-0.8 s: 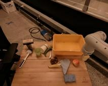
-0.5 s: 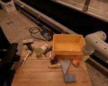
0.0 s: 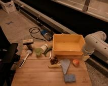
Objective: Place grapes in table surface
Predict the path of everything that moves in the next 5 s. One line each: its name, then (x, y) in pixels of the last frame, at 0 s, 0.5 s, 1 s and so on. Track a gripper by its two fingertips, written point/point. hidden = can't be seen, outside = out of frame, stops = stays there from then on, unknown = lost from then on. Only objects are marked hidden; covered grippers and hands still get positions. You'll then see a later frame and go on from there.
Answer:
robot's right gripper: (84, 61)/(81, 51) (84, 61)/(81, 51) (84, 61)/(81, 51) (85, 61)/(82, 50) (80, 57)/(76, 47) (68, 58)/(62, 49) (68, 58)/(62, 49) (63, 60)/(58, 51) (55, 62)/(49, 54) (52, 63)/(46, 56) (55, 63)/(49, 56)

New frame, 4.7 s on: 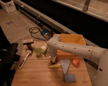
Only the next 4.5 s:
bunch of dark grapes: (54, 61) (54, 61) (53, 61) (53, 61) (54, 59) (52, 54) (48, 55) (45, 62) (45, 65) (45, 66)
robot's right gripper: (53, 63)/(47, 56) (55, 63)/(49, 57) (54, 63)/(51, 58) (53, 62)/(53, 61) (53, 59)/(52, 58) (52, 53)/(52, 53) (47, 55)/(47, 54) (44, 62)/(43, 61) (46, 67)/(42, 62) (48, 70)/(41, 61)

